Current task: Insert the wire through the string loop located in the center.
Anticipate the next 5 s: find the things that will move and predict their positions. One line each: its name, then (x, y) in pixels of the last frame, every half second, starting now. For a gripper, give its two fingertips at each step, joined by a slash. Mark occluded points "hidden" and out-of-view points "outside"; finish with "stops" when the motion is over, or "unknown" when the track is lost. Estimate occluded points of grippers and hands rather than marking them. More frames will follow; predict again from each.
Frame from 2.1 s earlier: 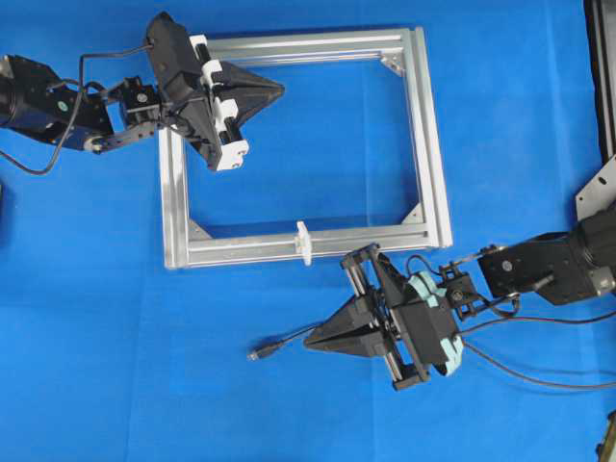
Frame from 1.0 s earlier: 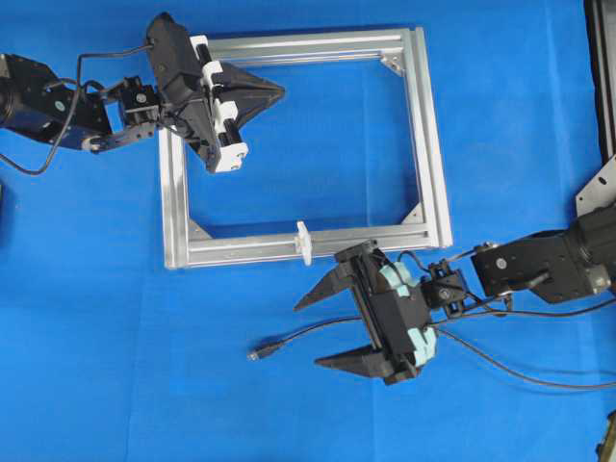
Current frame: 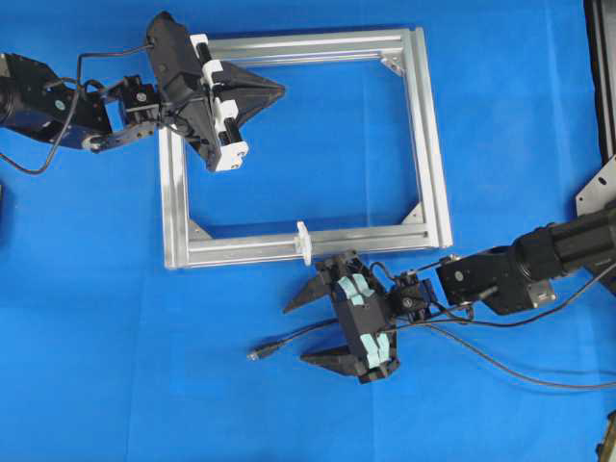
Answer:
black wire with USB plug: (435, 335) (435, 335) (434, 333) (435, 329) (435, 328) (435, 327) (435, 327) (436, 327) (454, 319) (478, 303) (477, 284)
robot's right gripper: (301, 365)/(286, 314) (293, 340)/(292, 338) (293, 340)/(292, 338) (298, 333)/(297, 331) (300, 332)/(299, 330) (300, 332)/(299, 330) (300, 332)/(299, 330) (299, 331)/(299, 329) (333, 322)/(332, 320) (381, 308)/(381, 306) (375, 276)/(374, 274)

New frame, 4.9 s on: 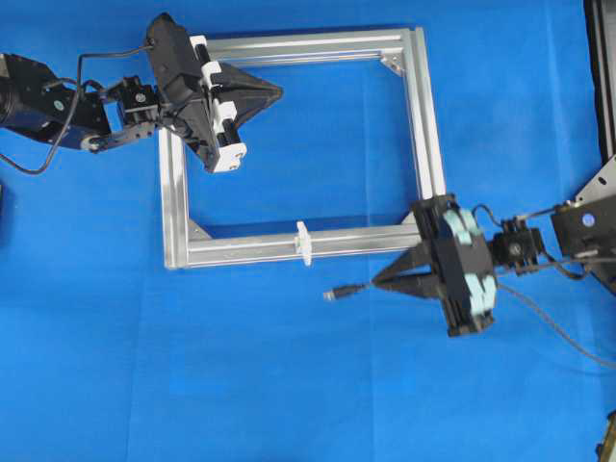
black wire with USB plug: (477, 292) (477, 272) (477, 264) (477, 258) (477, 258) (477, 258) (471, 261) (454, 269) (445, 275) stops
robot's left gripper: (276, 97)/(278, 101) (276, 98)/(277, 102) (276, 98)/(277, 102) (276, 99)/(277, 103) (275, 99)/(277, 103) (275, 99)/(277, 103) (275, 99)/(277, 103) (275, 100)/(277, 104) (276, 100)/(277, 104) (274, 107)/(275, 111) (271, 144)/(272, 148)
robot's right gripper: (378, 290)/(377, 288) (369, 238)/(369, 237) (369, 237)/(368, 235) (369, 237)/(368, 235) (369, 237)/(368, 235) (369, 237)/(368, 235) (364, 236)/(363, 235) (326, 241)/(326, 240) (304, 248)/(304, 246) stops

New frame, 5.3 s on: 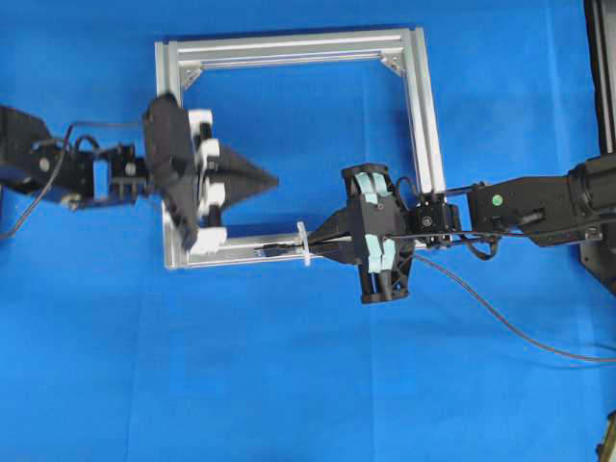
black wire with USB plug: (445, 275) (445, 275) (445, 275) (445, 275) (445, 275) (445, 275) (445, 275) (444, 276) (443, 278) (437, 280) (417, 286)
robot's left gripper: (269, 189)/(269, 193) (264, 254)/(263, 258) (265, 247)/(263, 265) (270, 233)/(264, 299) (271, 237)/(265, 301) (273, 238)/(268, 301) (273, 238)/(268, 301) (275, 249)/(273, 282) (274, 254)/(274, 264) stops
robot's right gripper: (304, 249)/(304, 247) (305, 249)/(304, 247) (304, 248)/(304, 246) (304, 248)/(304, 246) (305, 248)/(304, 247) (304, 248)/(304, 246) (304, 248)/(304, 247) (305, 250)/(304, 249) (305, 251)/(304, 249) (306, 273)/(303, 221) (309, 280)/(305, 213)

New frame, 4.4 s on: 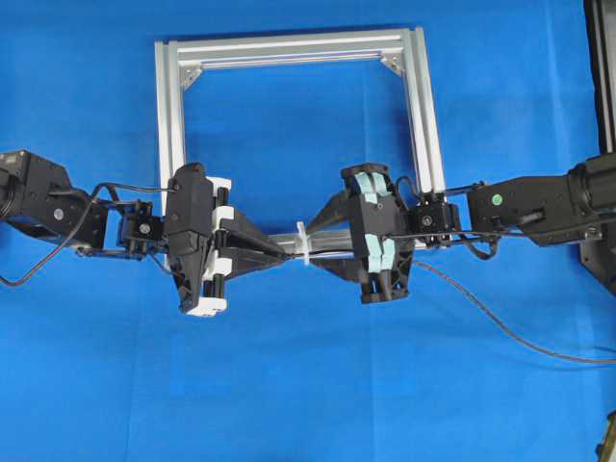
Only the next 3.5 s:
black wire with USB plug: (442, 279) (422, 285) (402, 291) (382, 297) (379, 298) stops
robot's left gripper: (274, 255)/(274, 264) (274, 255)/(274, 265) (251, 251)/(250, 260) (182, 242)/(181, 252) (133, 241)/(132, 250) (133, 224)/(126, 271) (133, 218)/(125, 279) (139, 208)/(130, 271)
robot's right gripper: (305, 262)/(303, 232) (309, 280)/(305, 213) (309, 280)/(305, 213) (312, 280)/(308, 213) (312, 280)/(308, 213) (312, 280)/(308, 213) (314, 278)/(309, 211) (322, 270)/(318, 198)

